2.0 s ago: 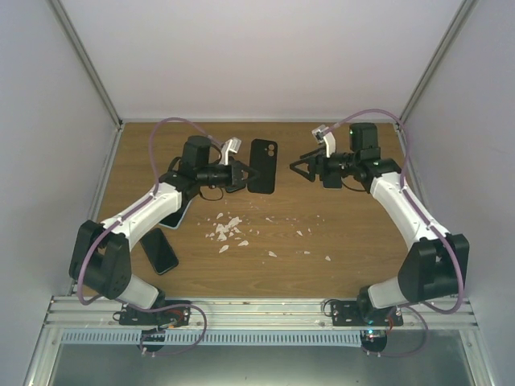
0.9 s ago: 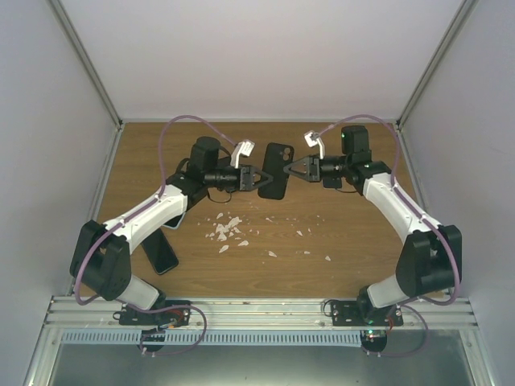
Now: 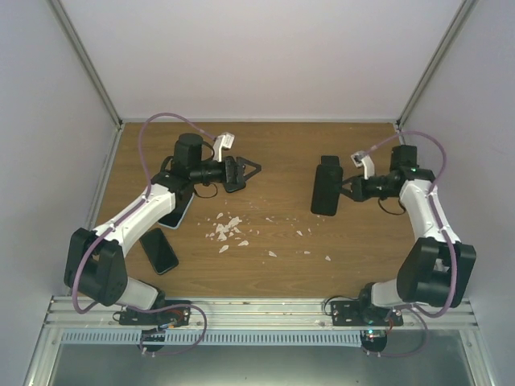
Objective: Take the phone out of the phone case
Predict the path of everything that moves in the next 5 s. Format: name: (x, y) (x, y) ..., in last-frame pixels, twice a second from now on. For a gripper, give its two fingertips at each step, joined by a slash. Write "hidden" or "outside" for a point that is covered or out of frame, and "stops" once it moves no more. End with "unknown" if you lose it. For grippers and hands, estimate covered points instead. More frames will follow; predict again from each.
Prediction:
empty black phone case: (327, 190) (336, 213) (337, 220) stops
robot's left gripper: (244, 168)/(260, 168) (242, 168)/(258, 168) (241, 168)/(257, 168) (240, 168)/(256, 167) (234, 165)/(250, 164) (209, 156)/(226, 155) (188, 169)/(209, 168) (203, 182)/(225, 180) (208, 178)/(231, 176) (217, 167)/(239, 167) (232, 164)/(254, 167)
robot's right gripper: (335, 188)/(336, 187) (344, 210)/(345, 210) (345, 218)/(346, 218) (343, 217)/(347, 219) (343, 212)/(355, 215) (343, 180)/(361, 177) (302, 169)/(320, 159) (304, 164)/(324, 153) (312, 167)/(333, 157) stops

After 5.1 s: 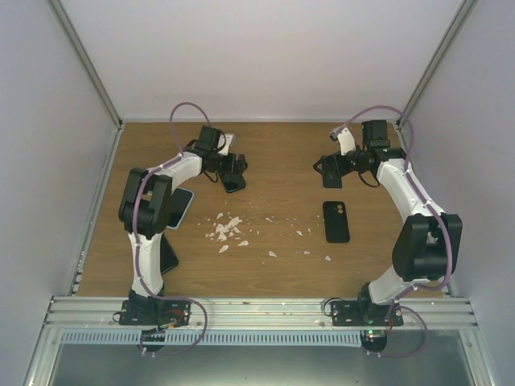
phone in black case: (230, 174) (230, 174) (237, 174) (243, 182) (248, 190) (251, 193) (250, 195) (245, 212) (252, 215) (260, 218) (265, 219)
robot's left gripper: (224, 164)/(247, 166) (211, 167)/(234, 166) (227, 167)/(248, 168) (251, 174)/(270, 187) (246, 182)/(260, 201) (243, 183)/(256, 201) (244, 186)/(254, 201) (241, 202)/(247, 221) (250, 204)/(252, 226) (262, 205)/(260, 228) (263, 205)/(259, 228)
robot's right gripper: (315, 167)/(336, 157) (315, 167)/(337, 157) (316, 168)/(337, 159) (316, 168)/(338, 159) (316, 168)/(338, 159) (317, 167)/(338, 158) (317, 165)/(338, 155) (314, 167)/(334, 157) (293, 186)/(308, 176) (274, 209)/(282, 201) (273, 213)/(274, 211)

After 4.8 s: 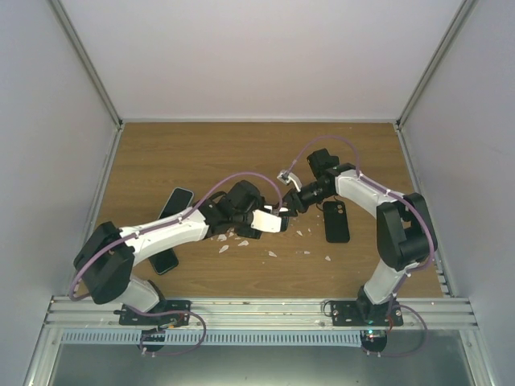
phone in black case: (266, 220) (263, 219) (267, 199) (274, 154) (274, 134) (267, 142) (264, 150) (264, 155) (263, 165) (260, 176) (259, 178)
robot's left gripper: (265, 204)/(262, 228) (261, 202)/(258, 227) (259, 170)/(265, 203) (232, 123)/(253, 151) (221, 119)/(233, 136) (240, 134)/(240, 150) (242, 142)/(242, 149) (244, 149)/(244, 152) (244, 157)/(244, 159) (240, 165)/(240, 167) (240, 168)/(239, 170)
robot's right gripper: (272, 213)/(276, 209) (272, 210)/(273, 210) (277, 192)/(278, 191) (288, 155)/(288, 154) (292, 137)/(292, 136) (285, 147)/(285, 145) (282, 154)/(282, 152) (281, 158)/(281, 156) (284, 169)/(282, 161) (290, 189)/(288, 172) (291, 192)/(291, 178)

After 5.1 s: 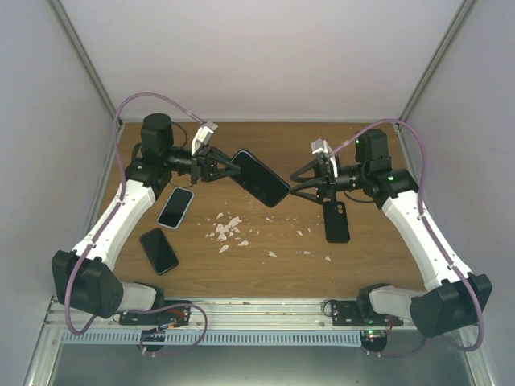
phone in black case: (259, 178) (259, 176) (260, 174) (261, 174) (264, 177) (267, 181) (269, 179) (273, 165) (279, 149) (284, 133) (287, 131)
robot's left gripper: (240, 168)/(239, 170) (240, 167)/(239, 169) (241, 166)/(241, 168) (244, 167)/(243, 169) (245, 167)/(244, 169) (250, 173)/(249, 175) (254, 170)/(253, 171) (255, 140)/(258, 151) (246, 123)/(260, 144) (282, 134)/(294, 163) (294, 140)/(302, 164)
robot's right gripper: (291, 190)/(291, 178) (291, 188)/(291, 179) (291, 184)/(291, 181) (292, 182)/(293, 181) (293, 183)/(293, 181) (286, 190)/(285, 185) (281, 190)/(281, 189) (283, 177)/(283, 176) (289, 153)/(289, 153) (291, 142)/(292, 143) (292, 140)/(293, 141)

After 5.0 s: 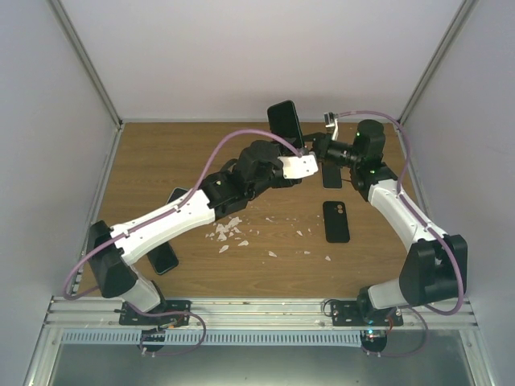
phone in black case: (286, 131) (287, 134) (287, 135) (287, 137) (287, 138) (288, 138) (290, 138) (292, 137) (294, 136) stops
robot's left gripper: (294, 140)/(303, 164) (295, 138)/(303, 160) (294, 136)/(301, 155) (286, 132)/(295, 152) (291, 139)/(300, 160) (289, 136)/(297, 156) (294, 134)/(300, 155) (299, 141)/(300, 151) (301, 145)/(301, 149) stops

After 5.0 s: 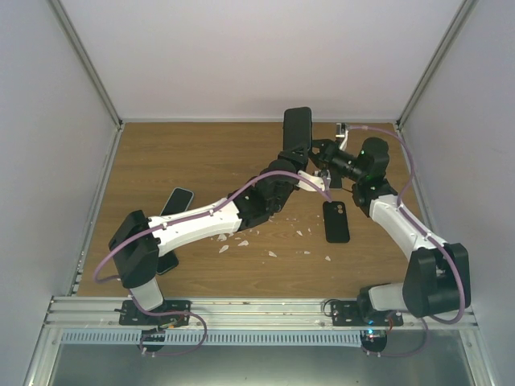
phone in black case: (297, 135) (297, 137) (296, 143) (295, 149) (294, 153) (293, 153) (300, 156) stops
robot's left gripper: (303, 143)/(302, 149) (303, 147)/(303, 150) (302, 153)/(302, 157) (301, 158)/(302, 161) (301, 161)/(301, 165) (301, 161)/(301, 164) (289, 124)/(289, 124) (292, 140)/(300, 164) (297, 153)/(303, 176) stops
robot's right gripper: (300, 144)/(300, 145) (301, 145)/(301, 147) (300, 151)/(301, 153) (299, 156)/(299, 157) (298, 160)/(298, 161) (298, 160)/(298, 162) (306, 171)/(307, 172) (304, 166)/(304, 168) stops

